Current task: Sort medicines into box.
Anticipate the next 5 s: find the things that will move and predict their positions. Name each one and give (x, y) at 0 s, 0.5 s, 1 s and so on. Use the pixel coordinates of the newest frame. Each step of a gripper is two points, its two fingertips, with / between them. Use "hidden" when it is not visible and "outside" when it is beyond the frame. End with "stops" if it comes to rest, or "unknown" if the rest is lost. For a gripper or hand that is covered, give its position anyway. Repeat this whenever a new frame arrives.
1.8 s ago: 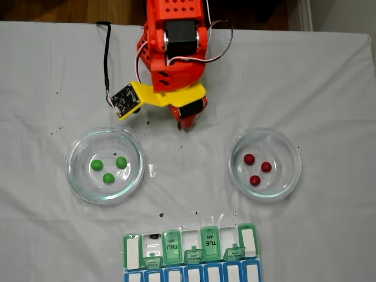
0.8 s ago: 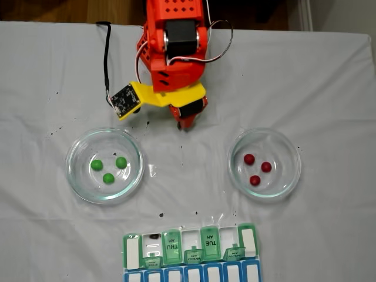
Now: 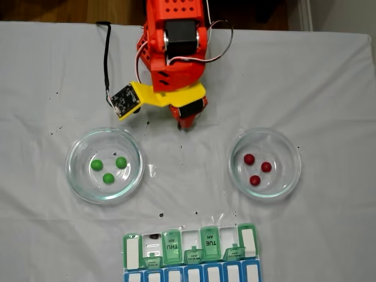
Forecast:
gripper: (176, 122)/(176, 122) (181, 122)/(181, 122) (204, 132)/(204, 132) (243, 136)/(243, 136) (256, 140)/(256, 140) (269, 147)/(274, 150) (270, 158)/(279, 165) (264, 162)/(270, 168) (261, 159)/(271, 169) stops

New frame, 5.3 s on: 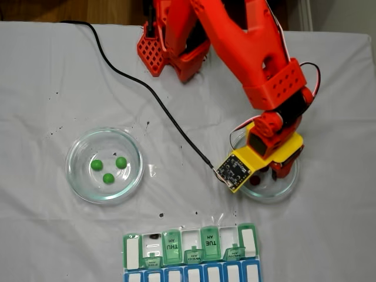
red round pill: (264, 167) (265, 166) (267, 167) (267, 167) (262, 166) (259, 159) hidden hidden hidden hidden (226, 233)
gripper: (258, 160)/(270, 171) (260, 159)/(271, 169) (260, 159)/(271, 170) (259, 161)/(264, 166) (256, 157)/(260, 162) (256, 155)/(260, 161) (241, 206)/(244, 212) (225, 226)/(228, 232) (233, 238)/(235, 245) (235, 235)/(242, 249) (235, 225)/(239, 233)

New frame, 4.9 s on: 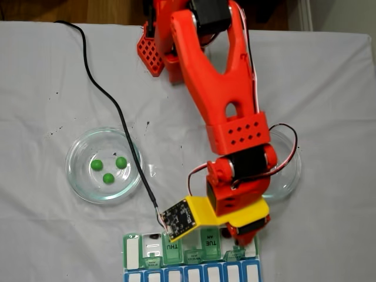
gripper: (235, 229)/(241, 243) (252, 188)/(252, 188) (255, 155)/(257, 157) (245, 144)/(257, 159) (240, 138)/(252, 153) (245, 130)/(257, 144) (245, 129)/(254, 141) (244, 127)/(251, 136) (243, 123)/(247, 129) (243, 123)/(247, 128) (262, 144)/(266, 149)

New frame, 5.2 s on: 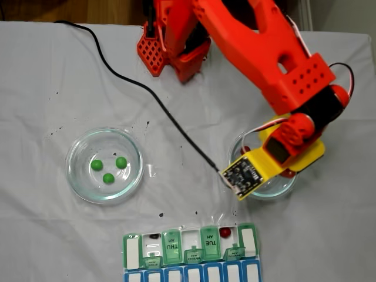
gripper: (263, 156)/(267, 161) (233, 213)/(237, 219) (184, 214)/(187, 221) (179, 231)/(182, 238) (185, 243)/(188, 250) (191, 234)/(193, 241) (198, 228)/(201, 235) (191, 233)/(193, 240) (191, 239)/(195, 250) (195, 229)/(200, 242) (237, 194)/(237, 194)

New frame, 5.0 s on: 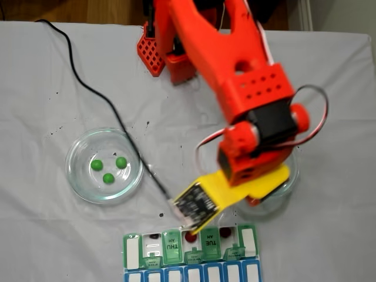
gripper: (237, 194)/(237, 194) (248, 156)/(248, 156) (242, 150)/(244, 153) (239, 140)/(250, 153) (238, 135)/(250, 147) (236, 134)/(247, 146) (235, 131)/(245, 141) (241, 131)/(249, 142) (245, 131)/(251, 140) (247, 128)/(253, 138) (248, 126)/(255, 137)

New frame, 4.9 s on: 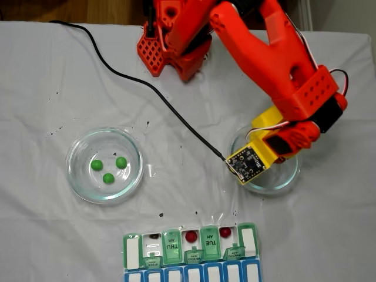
gripper: (248, 127)/(255, 139) (245, 123)/(253, 133) (241, 118)/(250, 131) (238, 118)/(242, 123) (247, 126)/(251, 131) (254, 147)/(258, 153) (234, 200)/(238, 206) (162, 202)/(165, 208) (150, 230)/(152, 237) (148, 243)/(149, 249) (148, 243)/(152, 263)

